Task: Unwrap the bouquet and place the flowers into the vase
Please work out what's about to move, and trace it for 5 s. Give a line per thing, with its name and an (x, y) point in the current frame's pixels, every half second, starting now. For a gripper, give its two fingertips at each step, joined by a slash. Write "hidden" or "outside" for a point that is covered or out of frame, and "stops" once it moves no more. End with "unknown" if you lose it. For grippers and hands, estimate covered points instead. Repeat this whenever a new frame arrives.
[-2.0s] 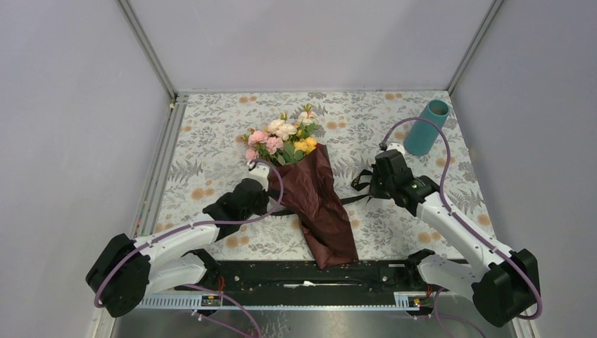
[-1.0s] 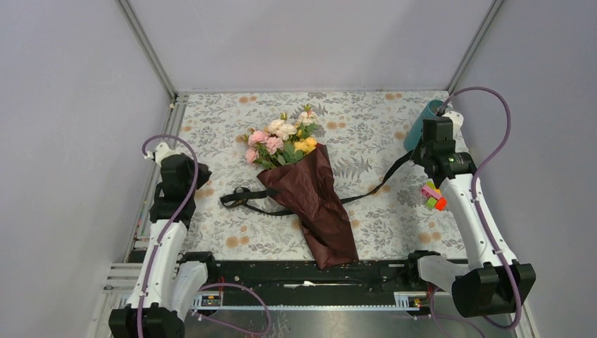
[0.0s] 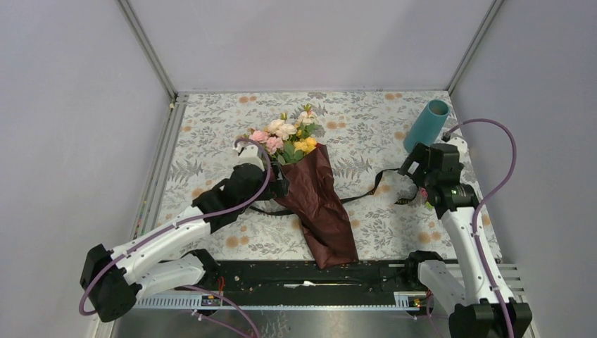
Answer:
black ribbon: (322, 201) (322, 201) (322, 201) (322, 201) (321, 201) (316, 201) (300, 202) (296, 203) stops
robot's left gripper: (263, 183)/(288, 182) (270, 183)/(292, 184) (268, 187)/(282, 187) (270, 189)/(279, 189) (273, 189)/(273, 189) (242, 168)/(242, 168) (165, 177)/(165, 177) (157, 197)/(175, 173) (211, 174)/(238, 165) (234, 193)/(257, 185) (240, 193)/(261, 185)
robot's right gripper: (405, 166)/(430, 178) (397, 176)/(422, 186) (396, 176)/(421, 187) (396, 176)/(421, 187) (396, 176)/(421, 186) (388, 177)/(412, 185) (381, 179)/(403, 186) (376, 181)/(397, 187) (339, 200)/(356, 195) (309, 225)/(324, 216) (303, 223)/(310, 218)

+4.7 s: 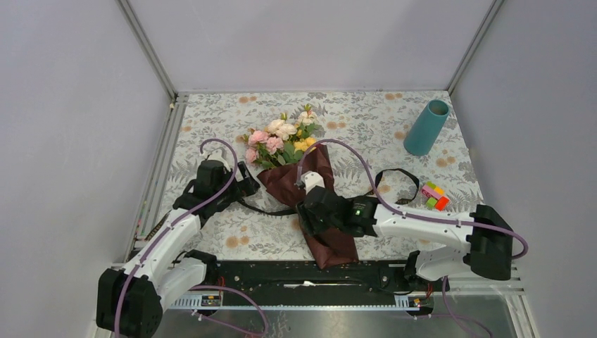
red and brown wrapping paper: (314, 201) (314, 201) (317, 203) (325, 204) (331, 204) (334, 204) (334, 204) (334, 204) (340, 204) stops
robot's left gripper: (236, 193)/(258, 185) (241, 194)/(261, 186) (254, 195)/(274, 190) (281, 205)/(296, 199) (289, 207)/(300, 203) (294, 203)/(295, 203) (295, 202)/(296, 202) (295, 202)/(296, 202) (295, 202)/(295, 202) (293, 204)/(293, 203) (289, 204)/(293, 202)
robot's right gripper: (303, 225)/(316, 216) (310, 217)/(310, 217) (339, 196)/(339, 196) (366, 205)/(366, 205) (378, 207)/(378, 207) (376, 196)/(397, 205) (335, 181)/(349, 179) (320, 203)/(327, 201) (344, 194)/(351, 194) (358, 190)/(369, 192) (373, 179)/(389, 184)

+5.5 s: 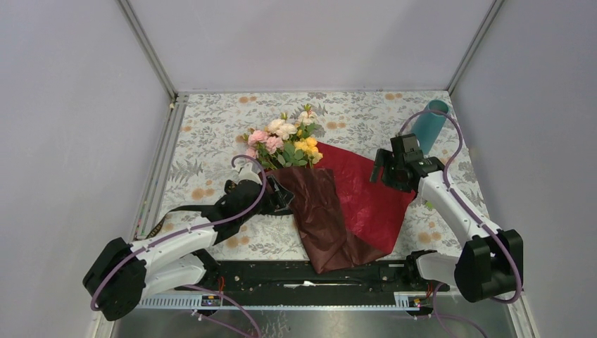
robot's left gripper: (277, 199)/(293, 194) (284, 202)/(299, 197) (287, 203)/(300, 198) (291, 203)/(299, 199) (292, 203)/(293, 202) (286, 205)/(293, 201) (261, 190)/(281, 182) (245, 197)/(265, 190) (245, 199)/(265, 191) (235, 193)/(257, 186) (218, 191)/(243, 184)
robot's right gripper: (372, 180)/(394, 186) (396, 189)/(415, 203) (404, 198)/(418, 211) (404, 197)/(408, 201) (409, 199)/(409, 199) (410, 195)/(418, 203) (405, 169)/(420, 181) (338, 191)/(351, 194) (331, 202)/(339, 203) (314, 203)/(314, 203) (261, 229)/(261, 229)

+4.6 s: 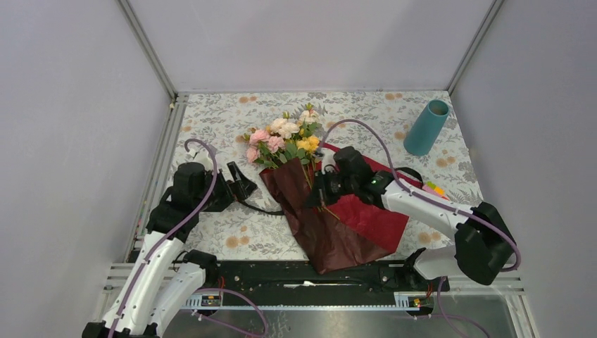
red and brown wrapping paper: (340, 205) (331, 207) (324, 209) (320, 210) stops
robot's left gripper: (232, 191)/(256, 185) (215, 191)/(240, 183) (212, 191)/(237, 183) (245, 183)/(266, 180) (287, 201)/(306, 197) (275, 217)/(294, 210) (255, 220)/(274, 209) (260, 207)/(281, 199) (267, 199)/(289, 195) (243, 189)/(266, 182) (244, 183)/(263, 178)
robot's right gripper: (305, 204)/(305, 204) (259, 231)/(260, 231) (271, 216)/(285, 206) (313, 213)/(328, 208) (320, 218)/(335, 213) (326, 221)/(337, 218) (328, 221)/(340, 218) (319, 216)/(338, 210) (319, 208)/(338, 203) (352, 180)/(374, 182) (357, 152)/(377, 152)

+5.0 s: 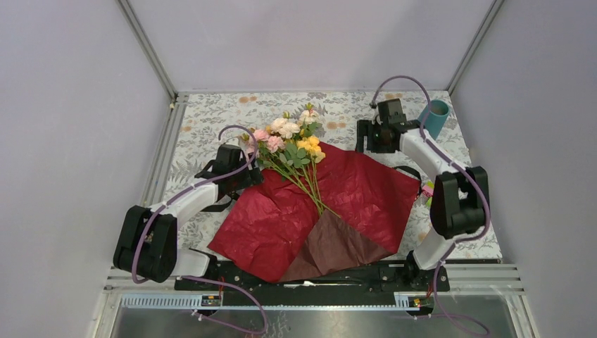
black ribbon: (295, 204) (295, 204) (295, 204) (295, 204) (293, 201) (288, 195) (283, 190) stops
red and brown wrapping paper: (316, 212) (314, 212) (314, 212) (314, 211) (312, 207) (310, 195) (307, 186) (305, 181) stops
pink, white and yellow flowers: (290, 149) (290, 149) (290, 149) (290, 149) (288, 147) (284, 141) (282, 135) stops
robot's left gripper: (244, 183)/(263, 178) (255, 181)/(264, 179) (257, 182)/(263, 180) (260, 181)/(263, 180) (260, 181)/(261, 181) (257, 175)/(257, 175) (255, 162)/(256, 161) (240, 159)/(261, 149) (253, 162)/(277, 157) (291, 205)/(311, 205) (304, 222)/(319, 226)
robot's right gripper: (357, 151)/(376, 151) (349, 152)/(362, 151) (346, 150)/(359, 149) (347, 158)/(357, 158) (349, 158)/(349, 158) (342, 143)/(342, 143) (333, 129)/(333, 129) (329, 127)/(345, 130) (351, 142)/(370, 144) (358, 166)/(377, 167) (361, 170)/(380, 171)

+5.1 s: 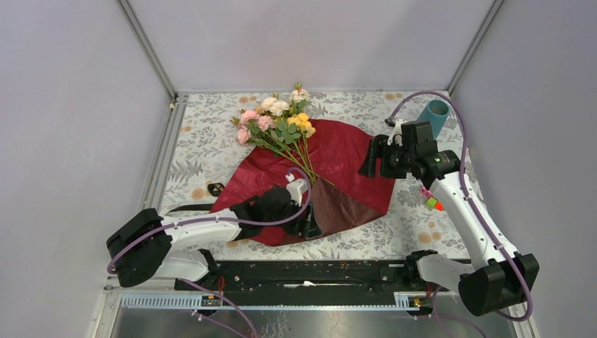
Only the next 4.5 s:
red and brown wrapping paper: (305, 181) (308, 185) (310, 190) (312, 194) (312, 198) stops
robot's left gripper: (307, 227)/(322, 232) (322, 242)/(335, 261) (322, 245)/(334, 268) (317, 229)/(336, 245) (308, 244)/(326, 259) (301, 234)/(321, 245) (277, 215)/(299, 216) (263, 221)/(284, 217) (261, 192)/(283, 187) (287, 163)/(302, 157)
robot's right gripper: (359, 172)/(378, 172) (338, 183)/(356, 181) (325, 204)/(342, 201) (346, 235)/(356, 236) (351, 238)/(361, 241) (347, 221)/(365, 223) (351, 205)/(367, 208) (360, 202)/(374, 207) (357, 189)/(372, 193) (356, 185)/(370, 189)

